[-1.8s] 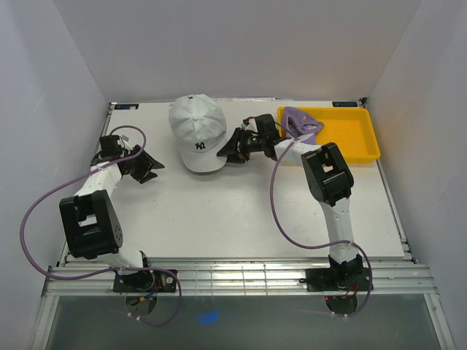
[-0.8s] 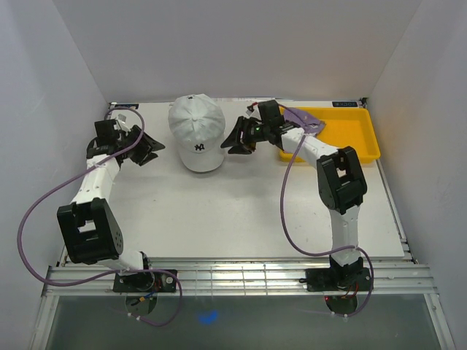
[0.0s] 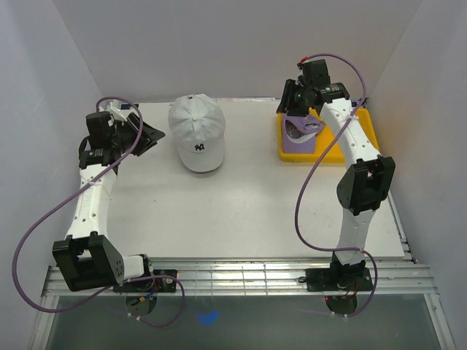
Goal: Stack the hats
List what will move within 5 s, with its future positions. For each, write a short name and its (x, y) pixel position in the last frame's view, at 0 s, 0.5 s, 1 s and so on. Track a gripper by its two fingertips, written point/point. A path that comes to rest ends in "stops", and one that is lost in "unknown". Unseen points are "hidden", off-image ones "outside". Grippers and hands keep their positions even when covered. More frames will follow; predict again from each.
purple LA baseball cap: (301, 130) (301, 130) (301, 130) (303, 131) (305, 127) (300, 103) (282, 81) (254, 63) (218, 55) (206, 56) (197, 57)
robot's left gripper: (156, 141)/(164, 134) (160, 142)/(168, 134) (162, 142)/(169, 135) (162, 142)/(170, 135) (162, 144)/(170, 137) (163, 143)/(170, 137) (176, 138)/(183, 130) (187, 113)/(190, 104) (193, 91)/(192, 77) (193, 84)/(189, 71) (190, 80)/(188, 74)
robot's right gripper: (276, 112)/(285, 114) (284, 131)/(294, 131) (279, 137)/(290, 136) (283, 141)/(290, 141) (291, 137)/(291, 137) (295, 105)/(295, 105) (296, 89)/(296, 89) (275, 68)/(275, 68) (245, 64)/(245, 64) (237, 65)/(237, 65) (231, 69)/(231, 69)

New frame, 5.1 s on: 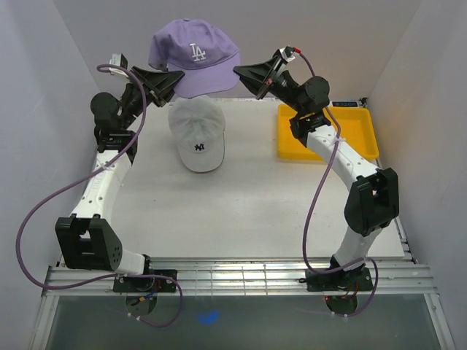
purple LA baseball cap: (195, 57) (194, 47) (199, 54) (202, 54) (201, 56) (199, 65) (198, 74) (197, 86) (196, 95) (195, 104) (195, 110)
robot's left gripper: (186, 75)/(185, 73) (183, 60)/(183, 60) (189, 66)/(189, 66) (195, 76)/(193, 65) (192, 77)/(190, 72) (188, 78)/(187, 75) (188, 89)/(188, 88) (186, 103)/(186, 102) (181, 113)/(181, 112) (179, 123)/(179, 122) (179, 130)/(179, 130)
robot's right gripper: (232, 69)/(232, 69) (229, 61)/(229, 62) (224, 65)/(222, 70) (220, 60)/(220, 60) (221, 66)/(221, 66) (219, 73)/(219, 73) (218, 87)/(218, 87) (215, 101)/(215, 101) (212, 110)/(212, 110) (211, 121)/(211, 121) (211, 128)/(211, 128)

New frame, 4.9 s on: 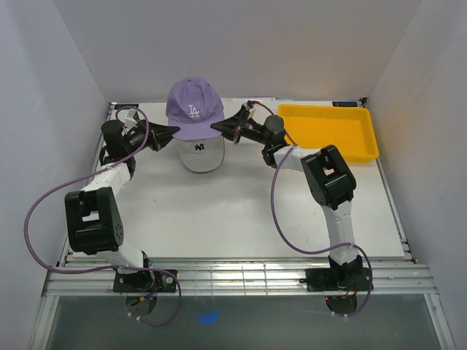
purple LA baseball cap: (195, 109) (196, 117) (196, 123) (198, 128) (198, 131) (198, 133) (199, 135) (199, 136) stops
robot's left gripper: (179, 129)/(179, 129) (180, 139)/(180, 139) (182, 147)/(182, 147) (183, 152)/(183, 152) (184, 156)/(184, 155) (184, 159)/(184, 159) (184, 160)/(184, 159) (184, 162)/(184, 161) (184, 163)/(184, 162) (183, 163)/(184, 162) (177, 167)/(179, 160)
robot's right gripper: (211, 126)/(211, 126) (212, 136)/(212, 136) (214, 144)/(214, 144) (216, 149)/(216, 149) (216, 152)/(216, 152) (217, 156)/(217, 156) (217, 157)/(217, 157) (217, 159)/(217, 159) (216, 160)/(216, 160) (218, 161)/(219, 163) (230, 165)/(231, 167)

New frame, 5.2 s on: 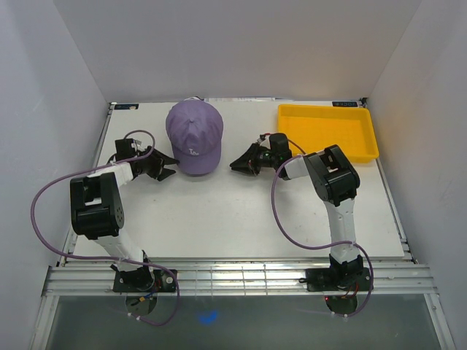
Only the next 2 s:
robot's left gripper: (175, 171)/(178, 162) (173, 177)/(177, 168) (163, 167)/(168, 158) (178, 148)/(186, 143) (175, 153)/(184, 148)
robot's right gripper: (230, 165)/(231, 167) (231, 166)/(232, 168) (233, 154)/(234, 156) (262, 133)/(267, 134) (284, 162)/(294, 162)

